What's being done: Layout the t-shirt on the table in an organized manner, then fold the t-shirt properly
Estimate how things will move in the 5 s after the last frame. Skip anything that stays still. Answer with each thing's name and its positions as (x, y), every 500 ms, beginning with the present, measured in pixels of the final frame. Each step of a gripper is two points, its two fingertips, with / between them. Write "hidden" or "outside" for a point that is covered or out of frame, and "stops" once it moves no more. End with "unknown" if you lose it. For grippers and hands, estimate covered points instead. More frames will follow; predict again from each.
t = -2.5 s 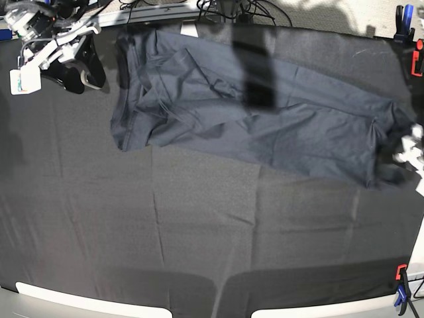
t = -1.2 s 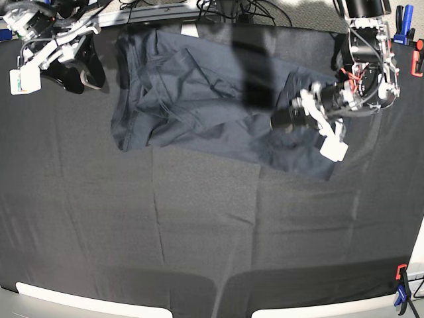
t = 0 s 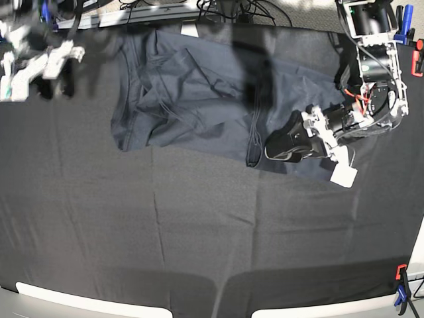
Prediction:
dark navy t-shirt: (224, 105) (224, 105) (224, 105) (224, 105) (225, 105) (227, 105) (191, 121) (178, 142) (200, 147) (211, 145) (213, 142)
robot's left gripper: (281, 155)/(270, 148) (280, 153)/(269, 146) (280, 153)/(269, 146) (280, 153)/(269, 146) (280, 153)/(269, 146) (280, 153)/(269, 146) (276, 155)/(267, 149) (266, 154)/(257, 149) (275, 148)/(266, 142) (317, 145)/(307, 138) (318, 145)/(308, 138)
robot's right gripper: (70, 95)/(53, 97) (107, 105)/(89, 103) (149, 108)/(133, 108) (137, 103)/(123, 102) (161, 96)/(147, 97) (168, 111)/(162, 112) (114, 137)/(113, 137) (111, 184)/(110, 184) (205, 187)/(204, 187) (234, 163)/(233, 163) (277, 165)/(259, 176)

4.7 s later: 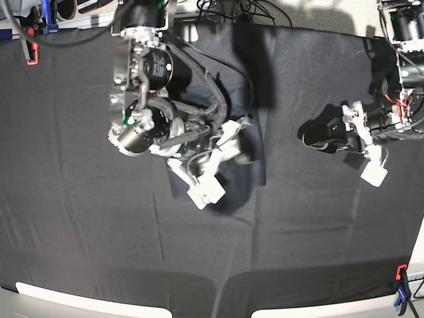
dark navy t-shirt: (211, 144) (214, 141) (217, 139) (218, 138) (218, 138) (218, 138) (218, 138) (218, 138) (221, 132) stops
robot's left gripper: (318, 145)/(308, 138) (315, 149)/(306, 141) (276, 146)/(261, 126) (225, 107)/(210, 87) (215, 99)/(199, 79) (219, 103)/(201, 86) (211, 92)/(211, 92) (257, 88)/(257, 88) (239, 55)/(239, 55) (254, 75)/(245, 66) (243, 87)/(234, 78)
robot's right gripper: (257, 159)/(241, 169) (263, 186)/(244, 198) (135, 188)/(117, 193) (78, 132)/(61, 133) (67, 134)/(50, 136) (67, 134)/(50, 136) (67, 134)/(50, 136) (67, 134)/(50, 136) (93, 158)/(78, 162) (197, 217)/(180, 225) (205, 201)/(190, 205)

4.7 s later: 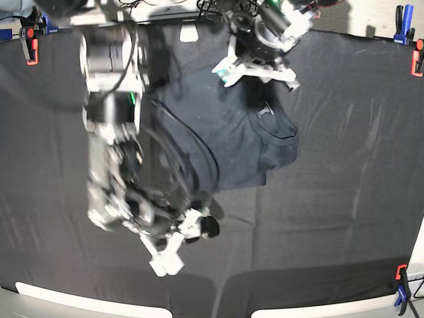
dark navy t-shirt: (223, 130) (223, 129) (224, 129) (225, 119) (227, 115) stops
robot's left gripper: (249, 79)/(241, 69) (257, 88)/(248, 80) (304, 128)/(294, 122) (303, 149)/(293, 142) (297, 159)/(287, 152) (299, 157)/(289, 150) (282, 176)/(272, 167) (306, 171)/(294, 162) (378, 97)/(366, 89) outside outside
robot's right gripper: (209, 229)/(193, 235) (196, 188)/(181, 192) (177, 174)/(163, 178) (183, 117)/(169, 126) (204, 96)/(190, 106) (185, 105)/(169, 115) (123, 135)/(104, 142) (86, 87)/(66, 93) (87, 27)/(67, 36) outside outside

